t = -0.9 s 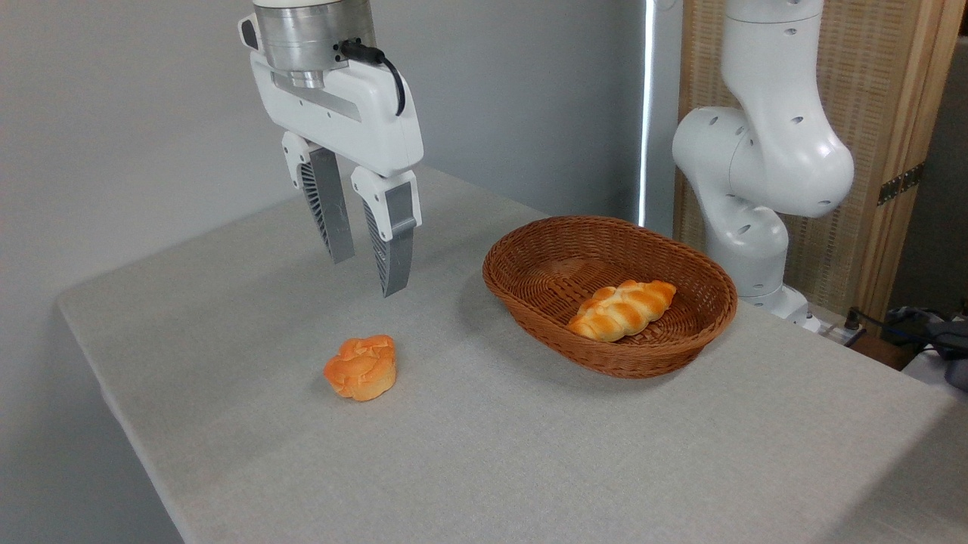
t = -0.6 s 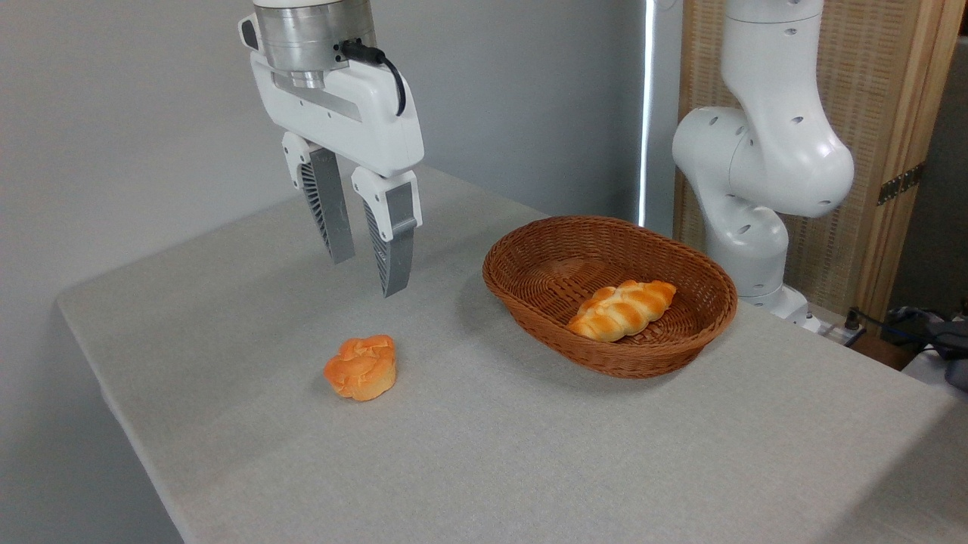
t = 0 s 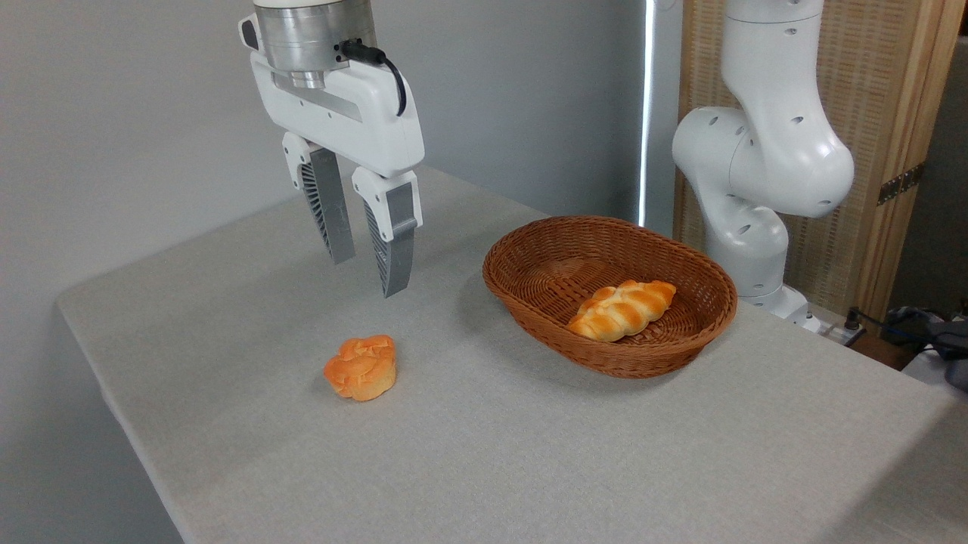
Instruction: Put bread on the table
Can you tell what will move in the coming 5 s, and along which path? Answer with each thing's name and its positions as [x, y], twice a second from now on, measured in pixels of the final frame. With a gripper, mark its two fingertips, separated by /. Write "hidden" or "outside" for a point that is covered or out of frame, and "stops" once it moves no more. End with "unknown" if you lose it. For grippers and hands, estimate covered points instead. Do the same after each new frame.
robot gripper: [343, 260]/[395, 292] [345, 259]/[396, 290] [367, 251]/[420, 283] [456, 238]/[506, 270] [532, 236]/[568, 274] [577, 261]/[608, 301] [600, 280]/[627, 319] [608, 293]/[629, 322] [612, 300]/[628, 321] [613, 301]/[626, 319] [604, 280]/[619, 300]

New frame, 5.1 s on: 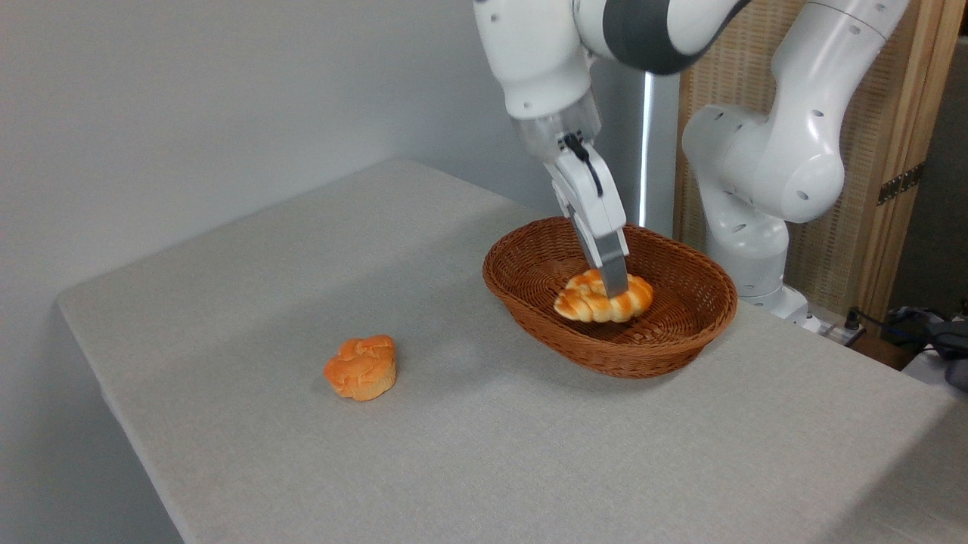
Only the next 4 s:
long braided bread: [603, 298] [581, 283] [454, 307] [473, 359] [462, 378] [443, 443] [450, 450] stops
robot gripper: [602, 275]/[617, 295] [582, 261]/[599, 280] [461, 283]/[478, 302] [478, 337]/[495, 356] [471, 338]/[490, 363] [460, 312]/[491, 356] [422, 254]/[463, 290] [387, 226]/[434, 258] [357, 242]/[404, 275]

